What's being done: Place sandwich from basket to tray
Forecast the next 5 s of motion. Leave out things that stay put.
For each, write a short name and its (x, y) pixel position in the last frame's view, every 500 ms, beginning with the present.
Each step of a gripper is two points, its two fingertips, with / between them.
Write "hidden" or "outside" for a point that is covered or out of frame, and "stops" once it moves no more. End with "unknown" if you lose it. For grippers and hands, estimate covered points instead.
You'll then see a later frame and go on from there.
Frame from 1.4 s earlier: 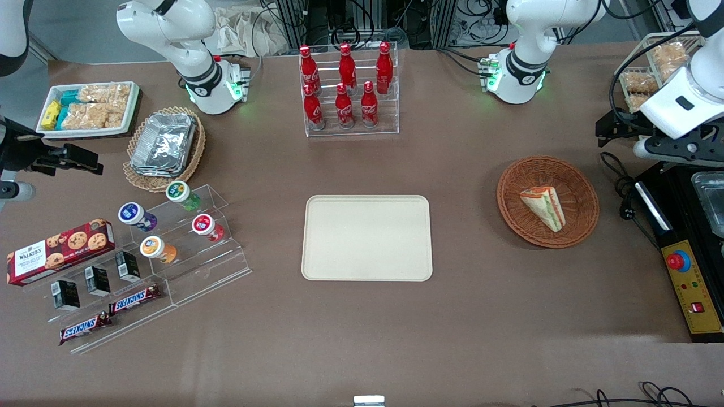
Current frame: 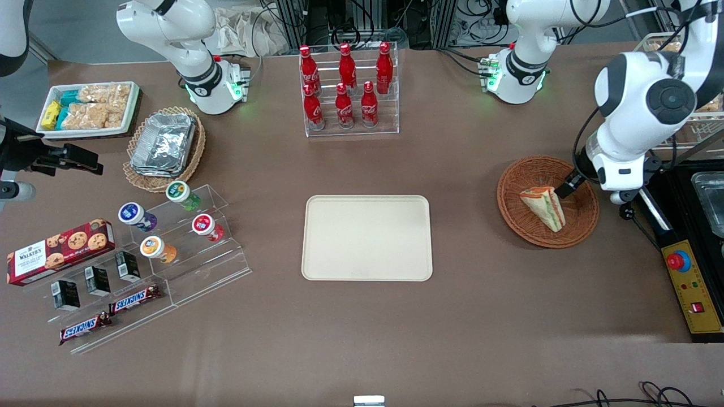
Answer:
triangular wrapped sandwich: (544, 207) (544, 207) (544, 207) (549, 205) (573, 198) (566, 200) (464, 205) (417, 235) (412, 242) stops
gripper: (560, 193)/(582, 168) (545, 211)/(559, 186) (539, 213)/(554, 189) (542, 209)/(548, 199) (569, 197)/(574, 192) (564, 187)/(573, 184) (459, 185)/(467, 184) (407, 222)/(414, 221) (405, 233)/(412, 232) (401, 240)/(420, 235) (415, 244)/(448, 233)

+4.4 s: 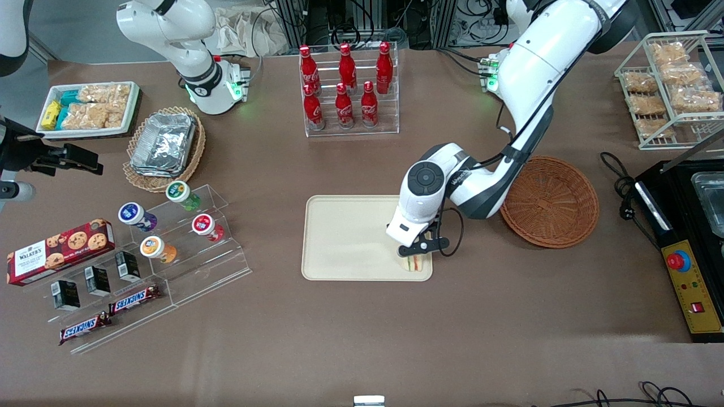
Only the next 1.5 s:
gripper: (403, 239)/(418, 235) (408, 244)/(440, 235) (467, 221)/(507, 211) (571, 186)/(617, 190)

